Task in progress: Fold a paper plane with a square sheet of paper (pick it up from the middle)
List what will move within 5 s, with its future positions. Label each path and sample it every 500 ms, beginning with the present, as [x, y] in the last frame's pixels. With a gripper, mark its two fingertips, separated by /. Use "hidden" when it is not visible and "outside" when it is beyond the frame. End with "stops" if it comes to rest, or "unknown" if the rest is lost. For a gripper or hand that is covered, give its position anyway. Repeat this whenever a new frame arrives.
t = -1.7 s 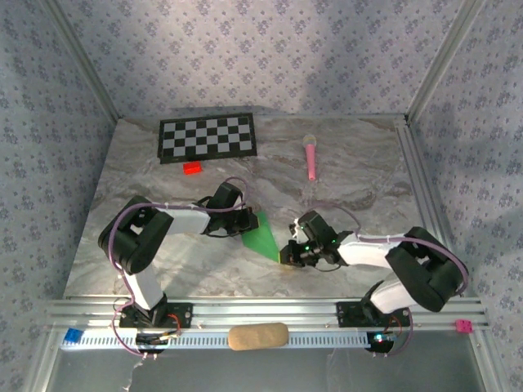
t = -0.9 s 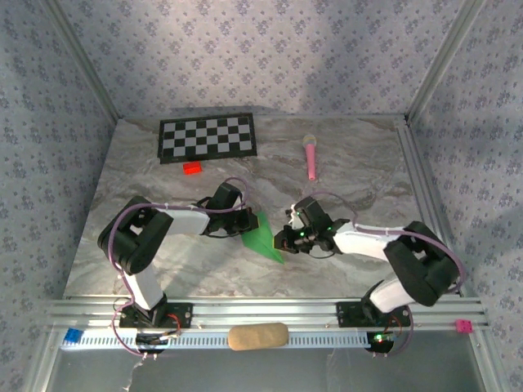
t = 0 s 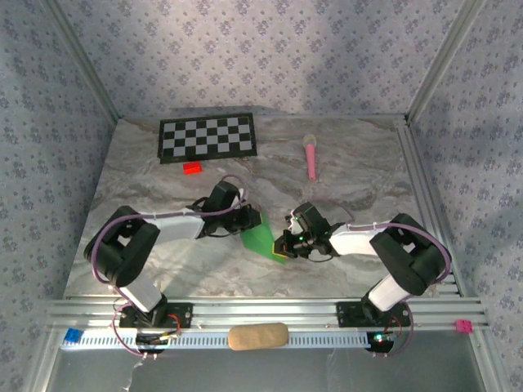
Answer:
robot's left gripper: [260, 223]/[262, 222] [259, 235]/[261, 234] [247, 225]/[248, 224] [238, 220]/[240, 219] [233, 214]/[235, 213] [249, 218]/[251, 217] [255, 225]/[258, 224] stops
robot's right gripper: [274, 252]/[274, 252] [274, 252]/[274, 252] [273, 251]/[273, 251] [273, 251]/[273, 251] [274, 252]/[274, 252] [273, 250]/[275, 251] [285, 244]/[290, 246] [282, 257]/[288, 259] [283, 260]/[289, 262] stops

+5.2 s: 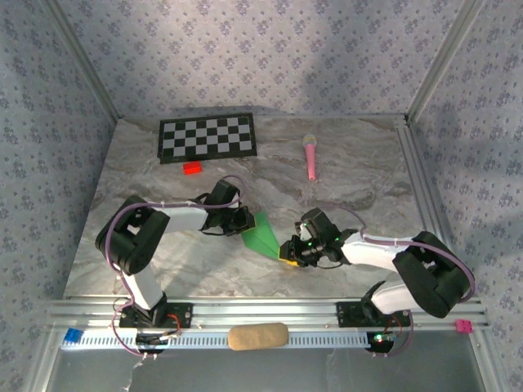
green folded paper: [260, 234] [260, 234] [261, 234] [275, 215] [284, 209] [291, 208] [299, 206] [297, 210] [294, 215] [283, 222] [276, 225]
robot's left gripper: [252, 227]/[254, 226] [252, 227]/[254, 226] [250, 226]/[255, 223] [234, 209]/[244, 205] [221, 212]/[231, 206] [215, 214]/[227, 208] [211, 213]/[225, 206] [202, 214]/[217, 206] [197, 215]/[213, 206] [197, 219]/[213, 209] [212, 221]/[226, 213]
robot's right gripper: [279, 257]/[284, 260] [280, 256]/[283, 258] [282, 255]/[283, 255] [291, 237]/[291, 237] [302, 228]/[303, 228] [316, 226]/[316, 225] [318, 227]/[318, 227] [309, 237]/[310, 237] [289, 250]/[292, 248] [269, 258]/[279, 251] [283, 237]/[286, 237]

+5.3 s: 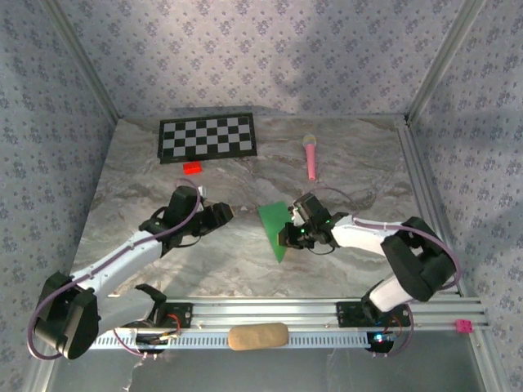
robot's left gripper: [219, 221]/[231, 213] [229, 221]/[237, 216] [255, 214]/[258, 212] [264, 216]/[267, 215] [265, 222]/[267, 220] stops
robot's right gripper: [279, 242]/[281, 243] [273, 246]/[275, 246] [268, 245]/[270, 246] [276, 231]/[279, 234] [296, 229]/[300, 232] [290, 230]/[296, 235] [288, 229]/[294, 233] [285, 227]/[290, 231] [281, 222]/[286, 226] [280, 218]/[285, 221] [281, 217]/[286, 221]

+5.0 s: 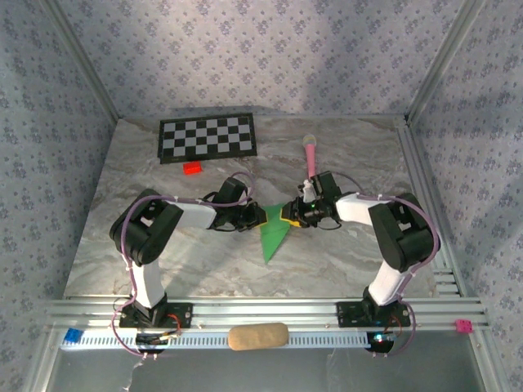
robot's left gripper: [265, 223]/[267, 222] [265, 223]/[267, 222] [264, 221]/[269, 219] [266, 228]/[268, 226] [263, 233]/[264, 232] [263, 233]/[264, 232] [263, 233]/[265, 231] [261, 227]/[269, 226] [259, 244]/[271, 251] stops

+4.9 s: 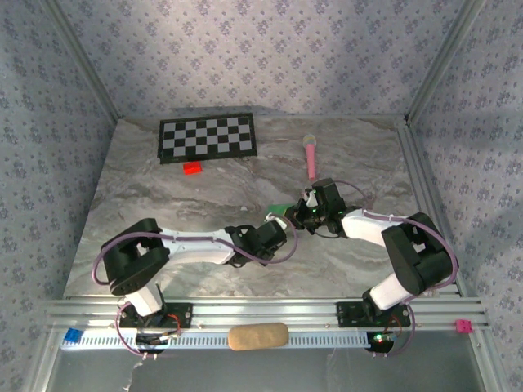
green folded paper: [274, 228] [274, 228] [274, 228] [274, 228] [275, 228] [279, 230] [283, 230] [287, 230] [292, 230] stops
robot's left gripper: [262, 241]/[270, 247] [262, 242]/[267, 246] [260, 241]/[266, 246] [261, 242]/[264, 245] [262, 243]/[262, 244] [267, 244]/[267, 245] [275, 246]/[276, 246] [279, 249]/[279, 249] [286, 249]/[287, 249] [289, 248]/[290, 248] [291, 247]/[291, 247]
robot's right gripper: [283, 218]/[283, 218] [283, 218]/[283, 218] [283, 218]/[283, 218] [283, 218]/[283, 218] [283, 219]/[284, 219] [291, 216]/[297, 220] [303, 214]/[309, 220] [303, 224]/[308, 228] [297, 229]/[298, 230] [295, 228]/[296, 229] [297, 221]/[298, 222]

